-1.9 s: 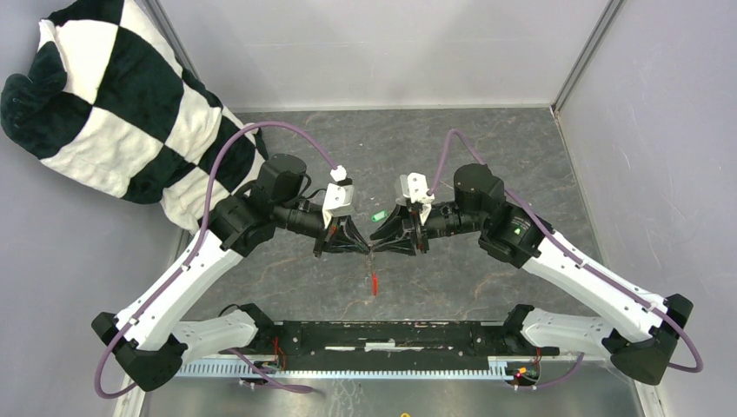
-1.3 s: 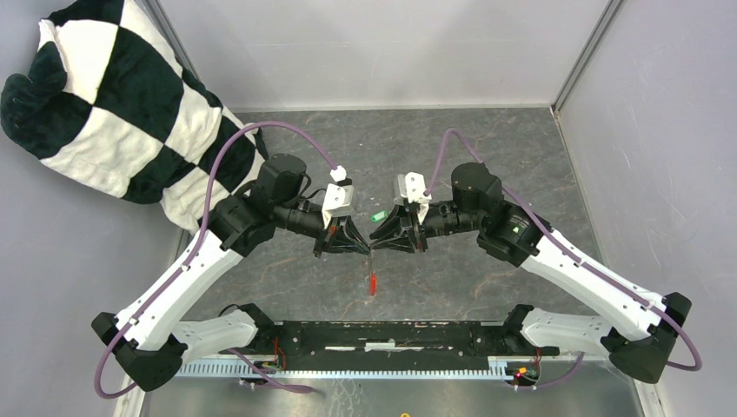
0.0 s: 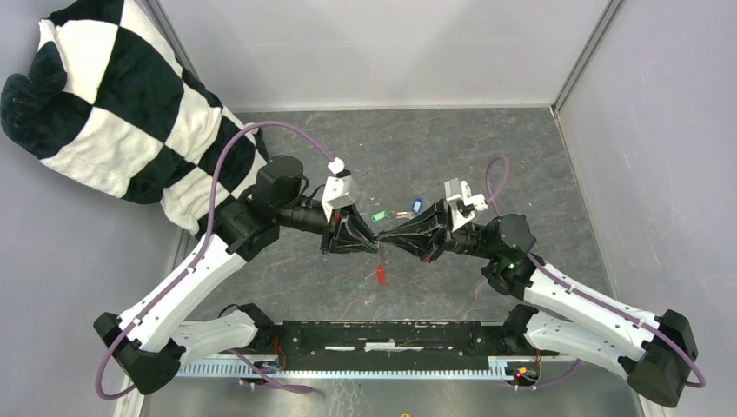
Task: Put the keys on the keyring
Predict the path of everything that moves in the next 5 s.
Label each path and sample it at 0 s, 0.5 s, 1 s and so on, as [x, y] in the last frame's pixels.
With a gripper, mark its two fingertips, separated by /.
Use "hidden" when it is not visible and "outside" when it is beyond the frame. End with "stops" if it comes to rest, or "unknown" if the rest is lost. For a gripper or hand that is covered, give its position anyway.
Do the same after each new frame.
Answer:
metal keyring with red handle: [380, 263] [382, 259] [375, 259] [377, 257] [378, 257] [380, 258] [380, 259] [373, 260] [365, 261] [360, 262] [359, 257]
robot's left gripper: [379, 242]/[378, 249] [377, 230]/[377, 247] [375, 226]/[376, 245] [378, 228]/[379, 237] [380, 232]/[380, 238] [383, 235]/[383, 236] [381, 237]/[381, 237] [371, 238]/[371, 238] [360, 241]/[360, 241] [359, 242]/[359, 242] [358, 231]/[358, 231]
robot's right gripper: [379, 234]/[379, 234] [383, 232]/[383, 232] [382, 230]/[382, 230] [381, 229]/[381, 229] [381, 230]/[381, 230] [381, 229]/[381, 229] [383, 233]/[383, 228] [393, 239]/[396, 224] [394, 237]/[398, 222] [398, 225]/[409, 204] [407, 216]/[426, 201]

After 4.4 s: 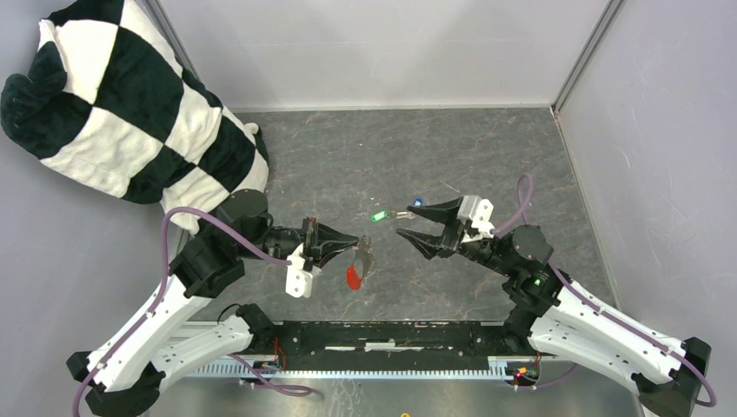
key with blue tag: [412, 210] [412, 210] [412, 210] hidden hidden [412, 210] [412, 210] [414, 217] [417, 228] [420, 238] [420, 242]
robot's right gripper: [397, 228]/[407, 207] [407, 216]/[425, 200] [406, 220]/[427, 213] [395, 223]/[412, 218] [397, 213]/[412, 209] [408, 216]/[421, 213] [412, 212]/[419, 211] [413, 214]/[414, 213] [417, 218]/[417, 218] [425, 245]/[426, 245] [421, 249]/[433, 244]

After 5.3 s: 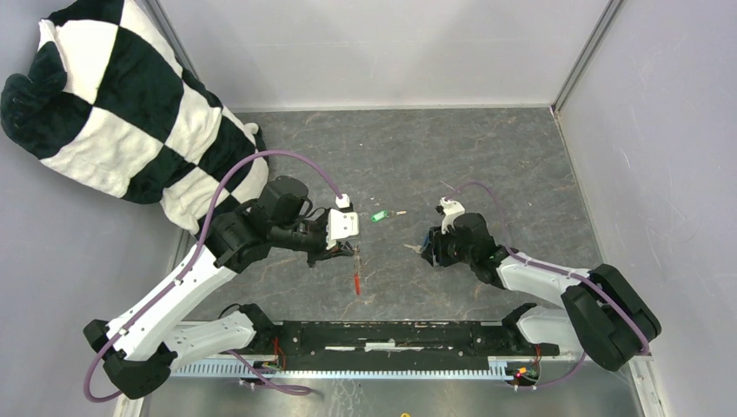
key with blue tag: [420, 244] [420, 244] [420, 244] [425, 244] [398, 250] [372, 258] [365, 255] stops
robot's right gripper: [422, 254]/[431, 251] [423, 249]/[427, 248] [424, 249]/[424, 249] [420, 243]/[420, 243] [405, 243]/[405, 243] [375, 250]/[375, 250] [366, 248]/[366, 248] [364, 246]/[364, 246] stops

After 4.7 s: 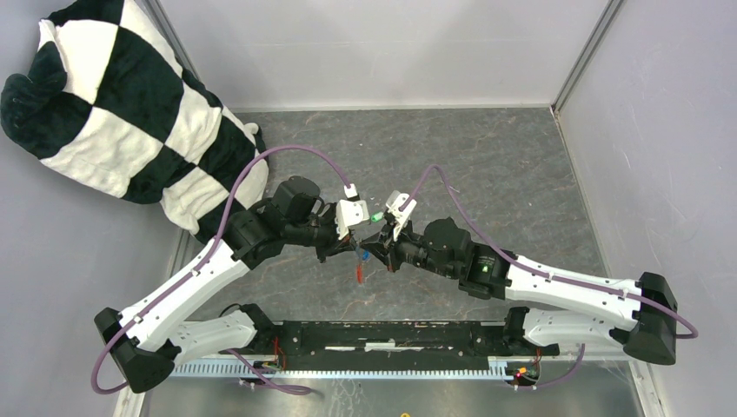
robot's left gripper: [358, 247]/[358, 247] [359, 245]/[359, 245] [360, 243]/[360, 243] [359, 242]/[359, 242] [360, 241]/[360, 241] [367, 241]/[367, 241] [373, 249]/[373, 249] [374, 253]/[374, 253] [373, 255]/[373, 255] [370, 251]/[368, 260] [367, 253]/[366, 257]
robot's right gripper: [362, 242]/[362, 242] [364, 239]/[364, 239] [366, 236]/[366, 236] [371, 236]/[371, 236] [371, 237]/[371, 237] [376, 241]/[384, 231] [381, 251]/[391, 223] [375, 263]/[377, 241] [373, 250]/[373, 250] [367, 246]/[367, 246] [366, 248]/[366, 248]

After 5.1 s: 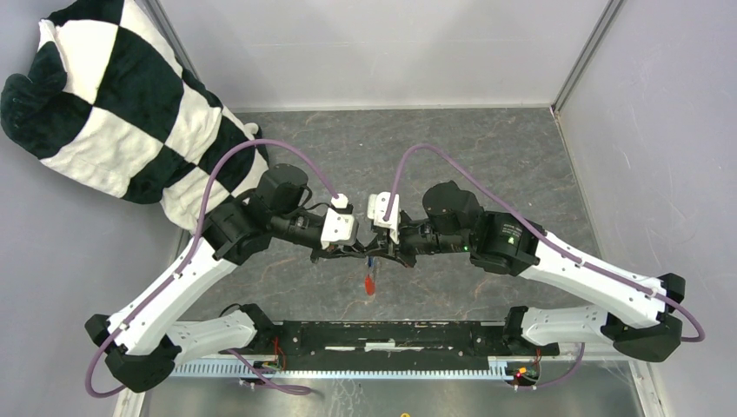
metal keyring with red handle: [370, 274] [371, 267] [376, 257] [377, 257] [377, 258] [373, 259] [375, 261] [375, 264] [378, 266] stops
key with blue tag: [371, 264] [376, 259] [381, 247] [382, 247] [382, 250] [381, 252] [381, 254] stops
robot's left gripper: [367, 254]/[367, 255] [369, 249]/[369, 249] [378, 234]/[378, 234] [378, 236]/[378, 236] [378, 237]/[378, 237] [378, 238]/[378, 238] [378, 241]/[378, 241] [378, 242]/[378, 242] [378, 242]/[378, 242] [377, 243]/[375, 253] [375, 247]/[375, 250]
robot's right gripper: [366, 249]/[366, 249] [373, 248]/[377, 229] [384, 240]/[387, 229] [387, 230]/[387, 230] [387, 232]/[387, 232] [385, 235]/[385, 232] [387, 242]/[389, 221] [379, 241]/[379, 230] [379, 236]/[379, 236] stops

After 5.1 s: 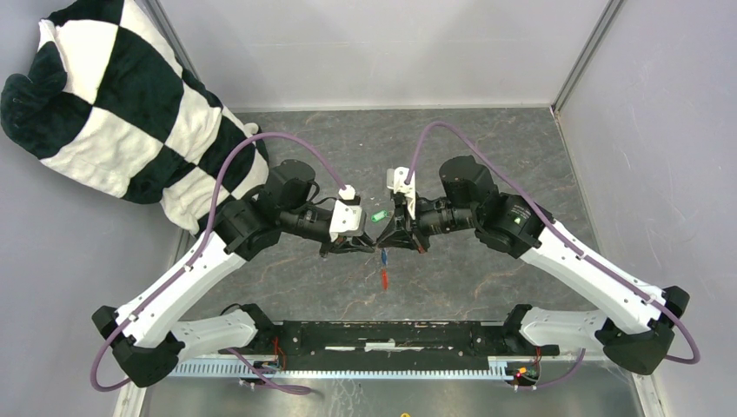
metal keyring with red handle: [383, 268] [377, 268] [380, 260] [385, 248] [385, 246] [385, 244] [385, 245] [385, 249] [383, 253] [385, 254] [391, 249]
key with blue tag: [385, 258] [382, 260] [386, 252] [390, 237] [391, 235] [390, 233] [390, 234] [390, 238] stops
robot's left gripper: [376, 248]/[375, 250] [376, 248]/[376, 248] [382, 236]/[382, 236] [386, 224]/[386, 224] [387, 219]/[387, 219] [387, 219]/[387, 219] [386, 219]/[386, 219] [386, 225]/[386, 225] [386, 228]/[386, 228] [386, 228]/[385, 236] [382, 230]/[380, 244]
robot's right gripper: [378, 242]/[378, 242] [375, 244]/[375, 237] [397, 234]/[401, 218] [393, 227]/[395, 219] [394, 217]/[395, 214] [394, 220]/[394, 220] [394, 219]/[397, 204] [391, 220]/[392, 211] [388, 222]/[388, 220] [387, 226]/[387, 226] [392, 227]/[392, 227]

